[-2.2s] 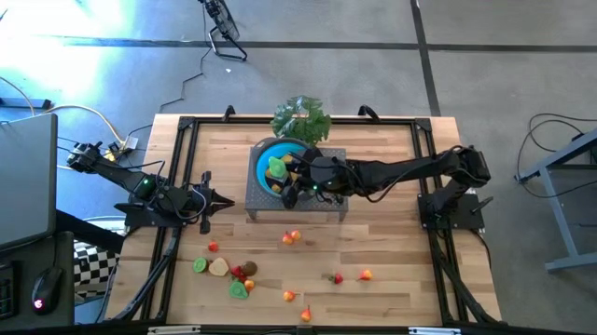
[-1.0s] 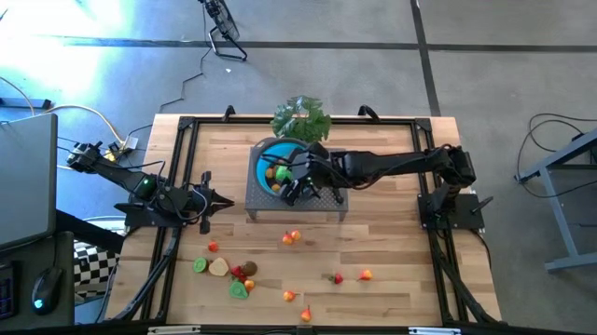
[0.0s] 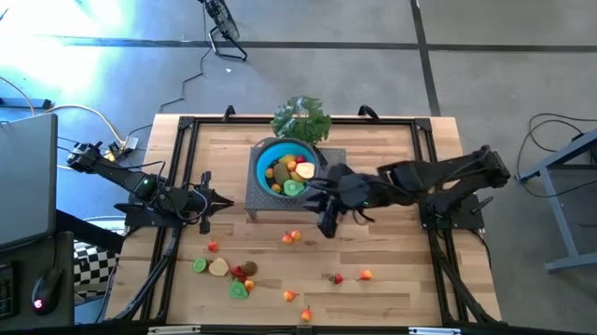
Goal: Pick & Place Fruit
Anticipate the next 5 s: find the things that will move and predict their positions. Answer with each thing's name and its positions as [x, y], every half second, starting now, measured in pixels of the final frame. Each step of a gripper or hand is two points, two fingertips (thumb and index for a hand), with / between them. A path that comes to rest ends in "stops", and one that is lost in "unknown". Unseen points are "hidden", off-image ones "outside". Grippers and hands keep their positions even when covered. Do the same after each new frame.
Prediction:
robot's right gripper: [305, 204]/[307, 199] [340, 234]/[342, 231] [367, 246]/[368, 243] [364, 237]/[365, 234] [362, 237]/[362, 233] [366, 253]/[365, 249] [368, 257]/[367, 253] [365, 255]/[365, 252] [360, 261]/[360, 250] [363, 273]/[362, 253] [364, 280]/[363, 261]

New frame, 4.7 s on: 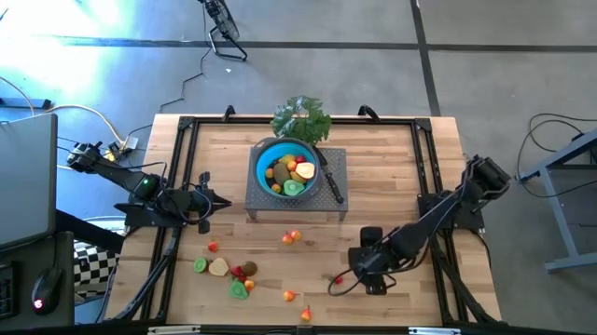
yellow-red cherry: hidden hidden hidden hidden hidden hidden hidden [304, 247] [289, 206] [289, 183] [295, 175]
robot's right gripper: [362, 276]/[361, 257] [366, 283]/[365, 264] [366, 285]/[366, 267] [365, 284]/[365, 266] [366, 281]/[366, 271] [364, 285]/[364, 277] [347, 279]/[348, 272] [312, 258]/[312, 251] [286, 212]/[287, 204] [286, 177]/[289, 171] [292, 181]/[296, 175]

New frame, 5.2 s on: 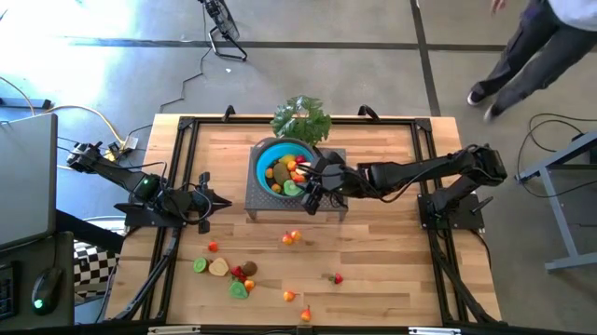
human hand: [503, 8]/[493, 15] [500, 57]/[492, 60] [506, 132]/[499, 133] outside outside outside outside outside outside outside outside
robot's right gripper: [297, 183]/[301, 177] [294, 185]/[300, 175] [289, 192]/[292, 183] [291, 192]/[293, 184] [294, 211]/[295, 203] [298, 232]/[298, 223] [301, 239]/[300, 230] [297, 228]/[298, 219] [312, 254]/[311, 245] [322, 271]/[320, 263] [330, 279]/[329, 271]

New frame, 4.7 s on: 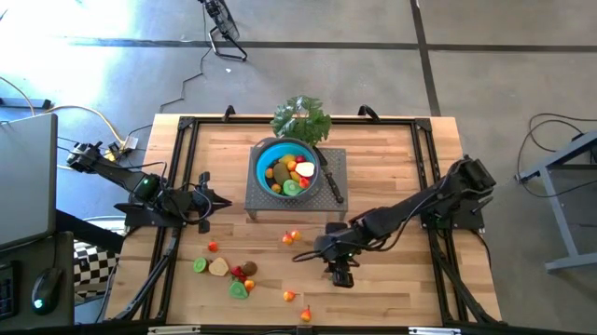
red strawberry: hidden hidden hidden hidden hidden hidden [296, 234] [290, 188] [286, 176] [290, 176] [293, 176]
robot's right gripper: [325, 272]/[324, 264] [331, 282]/[331, 274] [327, 282]/[327, 275] [328, 283]/[328, 275] [328, 280]/[328, 278] [325, 279]/[325, 279] [298, 248]/[298, 248] [286, 187]/[286, 187] [283, 174]/[283, 174] [280, 181]/[284, 173] [299, 217]/[301, 208]

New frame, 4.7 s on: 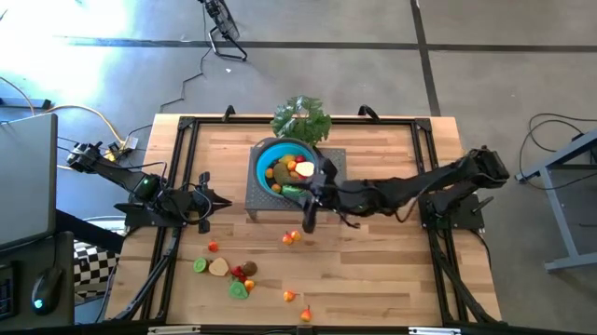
robot's left gripper: [232, 203]/[232, 204] [232, 203]/[232, 204] [232, 203]/[232, 204] [232, 203]/[232, 204] [236, 204]/[236, 205] [242, 206]/[242, 208] [218, 232]/[219, 233] [206, 243]/[206, 243] [199, 243]/[200, 244] [193, 240]/[200, 244] [192, 240]/[208, 246]
robot's right gripper: [285, 192]/[288, 183] [316, 224]/[317, 219] [320, 222]/[320, 222] [333, 212]/[333, 212] [356, 184]/[356, 184] [358, 172]/[358, 172] [357, 177]/[357, 177] stops

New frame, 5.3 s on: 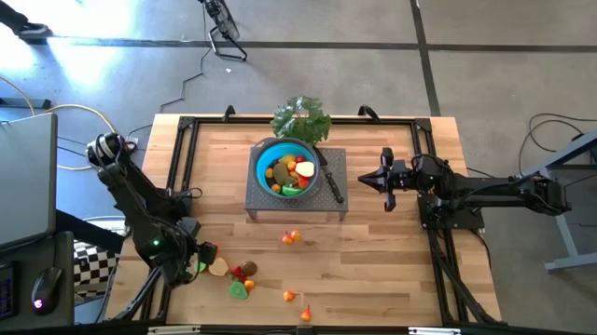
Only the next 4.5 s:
robot's left gripper: [197, 246]/[213, 251] [200, 244]/[215, 249] [201, 244]/[217, 250] [206, 243]/[222, 249] [206, 243]/[222, 249] [207, 243]/[221, 249] [209, 244]/[219, 248] [210, 244]/[217, 248] [210, 244]/[217, 247] [210, 238]/[216, 242]

